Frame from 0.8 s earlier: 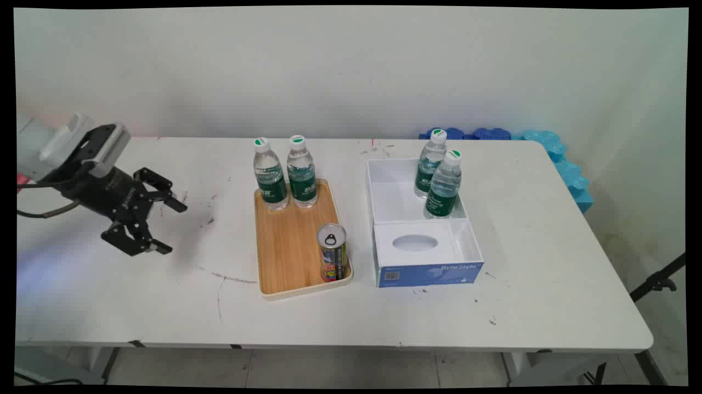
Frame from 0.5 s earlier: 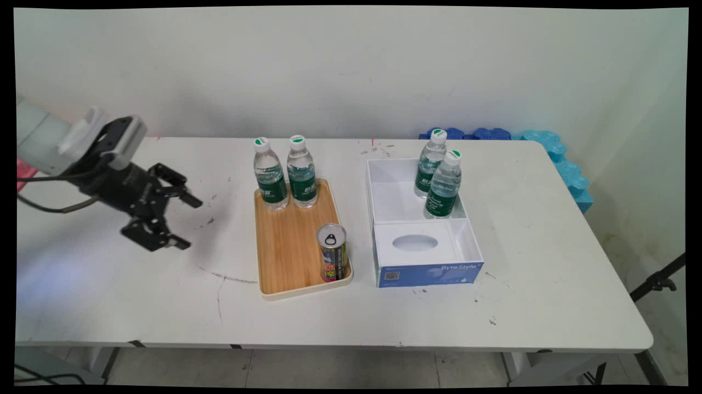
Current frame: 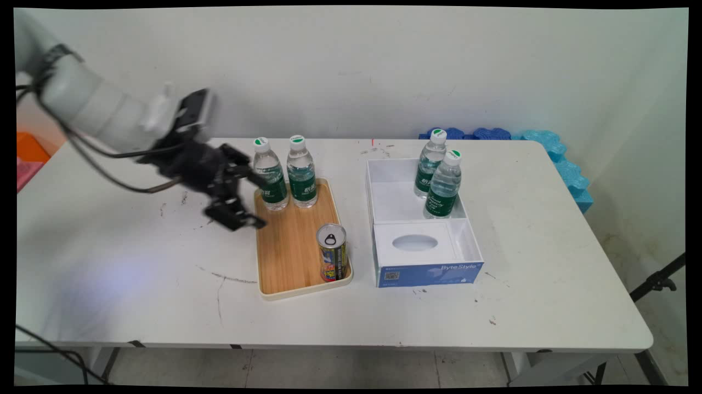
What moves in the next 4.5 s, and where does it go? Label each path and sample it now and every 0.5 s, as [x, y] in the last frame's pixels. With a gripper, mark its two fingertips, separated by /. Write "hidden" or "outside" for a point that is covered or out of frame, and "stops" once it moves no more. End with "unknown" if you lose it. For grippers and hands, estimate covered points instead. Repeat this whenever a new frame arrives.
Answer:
water bottle with green label: [444, 186] [444, 186] [444, 186] [444, 186] [446, 187] [447, 184] [439, 169] [427, 155] [372, 164] [328, 171]
black robot gripper: [264, 224]/[268, 185] [339, 209]/[334, 171] [408, 196]/[396, 161] [440, 200]/[430, 166] [451, 199]/[442, 171] [455, 194]/[446, 172] [446, 178]/[438, 157] [434, 164]/[426, 144] [377, 171]/[369, 148] [332, 176]/[324, 152]

